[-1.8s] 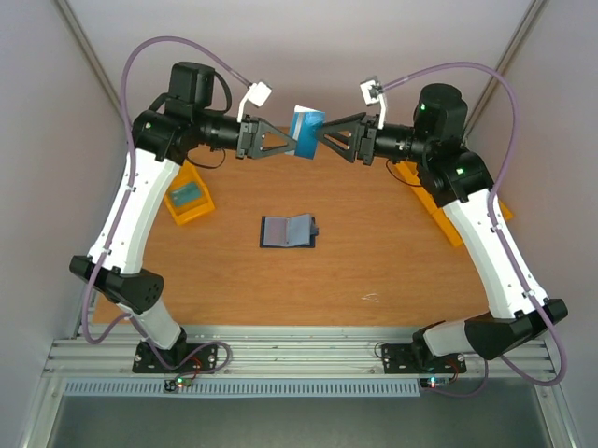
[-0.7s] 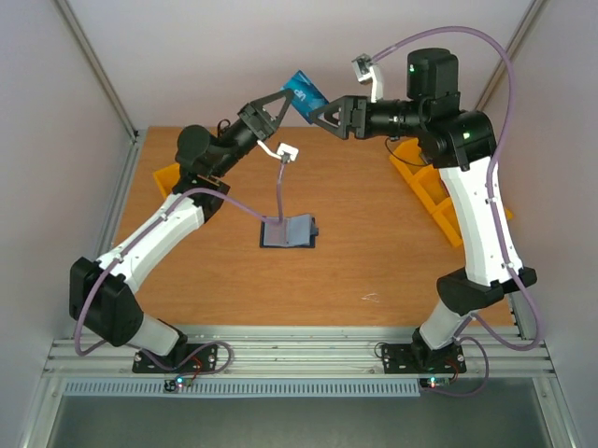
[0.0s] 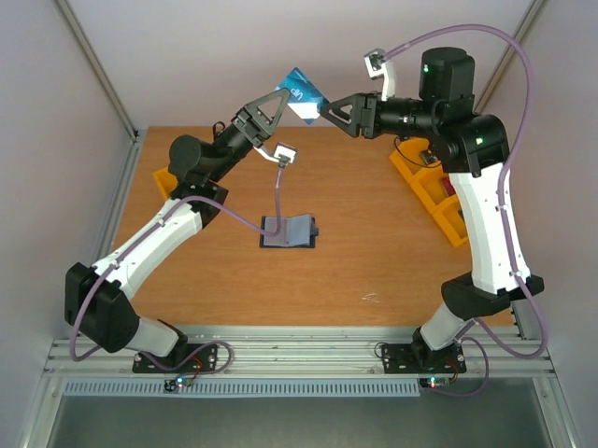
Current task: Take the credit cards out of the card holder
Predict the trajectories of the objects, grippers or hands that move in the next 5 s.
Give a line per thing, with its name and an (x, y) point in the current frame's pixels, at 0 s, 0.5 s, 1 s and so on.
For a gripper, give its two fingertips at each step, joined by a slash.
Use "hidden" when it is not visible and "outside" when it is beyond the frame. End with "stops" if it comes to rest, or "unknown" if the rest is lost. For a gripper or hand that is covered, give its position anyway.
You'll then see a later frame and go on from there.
blue credit card: (302, 95) (314, 98) (382, 113) (446, 156) (479, 191) (481, 204) (478, 209) (477, 212) (476, 214) stops
robot's left gripper: (288, 91)/(288, 91) (288, 90)/(288, 90) (280, 86)/(271, 101) (239, 159)/(243, 198) (208, 219)/(228, 248) stops
robot's right gripper: (321, 116)/(331, 104) (319, 103)/(319, 103) (372, 104)/(372, 104) (461, 154)/(461, 154) (488, 194)/(488, 194) (487, 200)/(487, 200) (483, 198)/(483, 198) (478, 200)/(478, 200) (483, 204)/(484, 205) (487, 209)/(492, 210) (488, 205)/(498, 206)

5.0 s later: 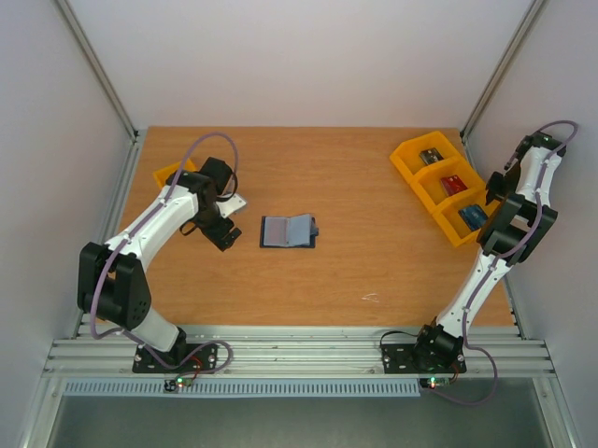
dark blue card holder: (288, 231) (288, 231) (288, 231) (288, 231) (284, 232) (288, 228) (289, 214) (281, 168) (267, 161) (265, 161) (267, 151)
robot's left gripper: (207, 223)/(231, 246) (213, 221)/(238, 242) (226, 220)/(253, 234) (246, 234)/(270, 236) (258, 234)/(280, 229) (270, 231)/(280, 227) (276, 216)/(278, 216) (264, 162)/(265, 163) (242, 167)/(244, 169) (242, 168)/(244, 170) (251, 162)/(252, 164)
robot's right gripper: (488, 205)/(497, 206) (457, 172)/(466, 171) (332, 192)/(343, 186) (305, 228)/(317, 224) (304, 233)/(311, 231) (303, 232)/(309, 230) (306, 214)/(316, 211) (304, 154)/(310, 144) (284, 158)/(287, 145) (280, 175)/(280, 159) (259, 159)/(263, 140)

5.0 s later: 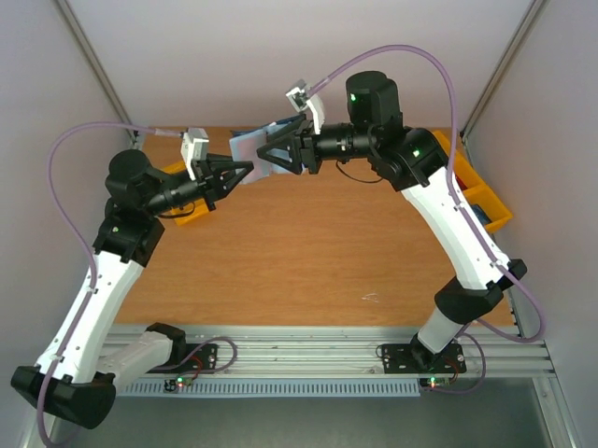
dark blue card holder: (267, 150) (268, 157) (265, 168) (267, 174) (270, 176) (273, 178) (278, 182) (285, 183) (280, 184) (271, 184) (263, 179)
white card with red circles: hidden hidden hidden hidden hidden hidden hidden hidden (297, 189) (294, 192) (286, 180)
robot's left gripper: (251, 162)/(252, 164) (254, 173)/(255, 175) (259, 184)/(262, 193) (261, 186)/(262, 197) (260, 187)/(260, 189) (261, 192)/(261, 194) (259, 185)/(260, 204) (253, 187)/(254, 204) (257, 187)/(259, 205) (260, 188)/(261, 198) (257, 192)/(258, 193)
robot's right gripper: (259, 159)/(263, 140) (261, 159)/(263, 152) (263, 168)/(263, 168) (268, 172)/(268, 172) (283, 180)/(290, 161) (297, 198)/(304, 160) (294, 187)/(294, 186) (301, 190)/(301, 189) (297, 195)/(297, 194) (285, 195)/(284, 194) (311, 216)/(311, 176)

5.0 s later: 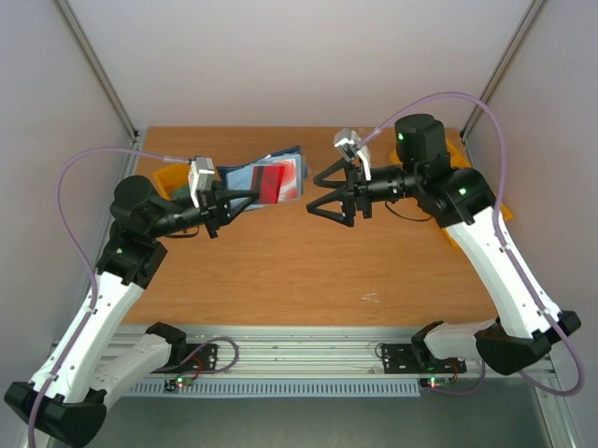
dark blue card holder: (263, 178) (265, 186) (270, 177) (264, 182) (258, 187) (254, 189) (251, 187) (256, 192) (257, 193) (263, 192) (268, 191)
white card with red circles: (286, 179) (291, 190) (291, 181) (283, 185) (275, 189) (269, 191) (265, 190) (267, 197) (266, 198) (270, 196) (271, 195)
robot's left gripper: (257, 192)/(258, 193) (259, 198)/(259, 200) (247, 173)/(256, 188) (226, 180)/(240, 188) (260, 185)/(264, 192) (258, 185)/(261, 191) (260, 190)/(260, 191) (261, 197)/(261, 197) (261, 199)/(261, 199) stops
robot's right gripper: (310, 215)/(310, 176) (296, 206)/(295, 171) (296, 191)/(296, 189) (307, 184)/(308, 182) (275, 199)/(276, 198) (274, 201)/(275, 199) (270, 201)/(270, 199) (284, 212)/(284, 199) (279, 205)/(279, 199) (284, 201)/(284, 199) (286, 202)/(286, 200)

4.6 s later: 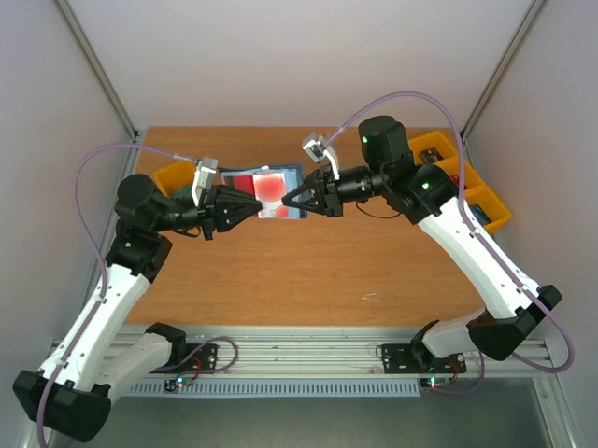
dark blue card holder: (264, 191) (269, 191) (274, 190) (274, 189) (269, 187) (267, 186) (275, 186) (294, 190) (312, 204) (292, 252) (297, 258)
robot's left gripper: (261, 202)/(261, 205) (261, 202)/(261, 202) (261, 203)/(261, 203) (260, 195)/(260, 195) (260, 194)/(260, 195) (258, 188)/(258, 188) (257, 191)/(257, 191) (254, 193)/(254, 193) (251, 194)/(251, 194) stops
robot's right gripper: (284, 201)/(284, 199) (291, 198)/(291, 196) (299, 199)/(299, 198) (290, 197)/(290, 193) (282, 194)/(282, 193) (284, 196)/(284, 196) (292, 196)/(292, 195) (315, 189)/(315, 188) (322, 209)/(323, 209) (297, 249)/(297, 249) (320, 249)/(334, 249)

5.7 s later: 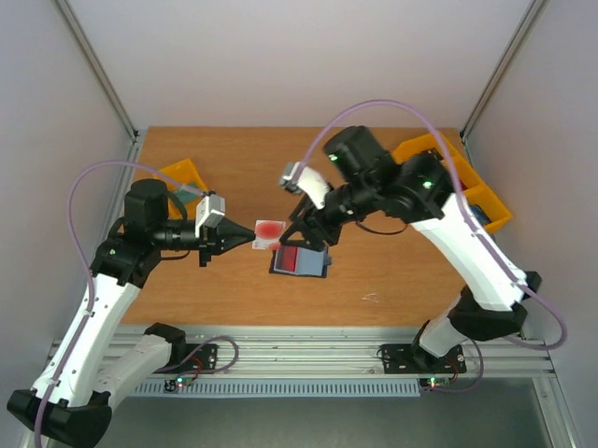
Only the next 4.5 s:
white card with red circles: (269, 235) (269, 240) (309, 211) (375, 159) (398, 148) (405, 150) hidden hidden (406, 190) hidden
robot's left gripper: (255, 235)/(255, 235) (254, 244)/(254, 244) (238, 202)/(257, 229) (195, 217)/(227, 218) (174, 221)/(206, 216) (171, 221)/(203, 216) (170, 222)/(202, 216) (145, 219)/(178, 204) stops
robot's right gripper: (286, 243)/(287, 217) (276, 237)/(276, 236) (323, 195)/(323, 195) (383, 159)/(383, 159) (406, 147)/(406, 147) (414, 146)/(414, 146) (417, 147)/(417, 147) (421, 159)/(421, 159) (414, 193)/(414, 193) (410, 223)/(410, 223)

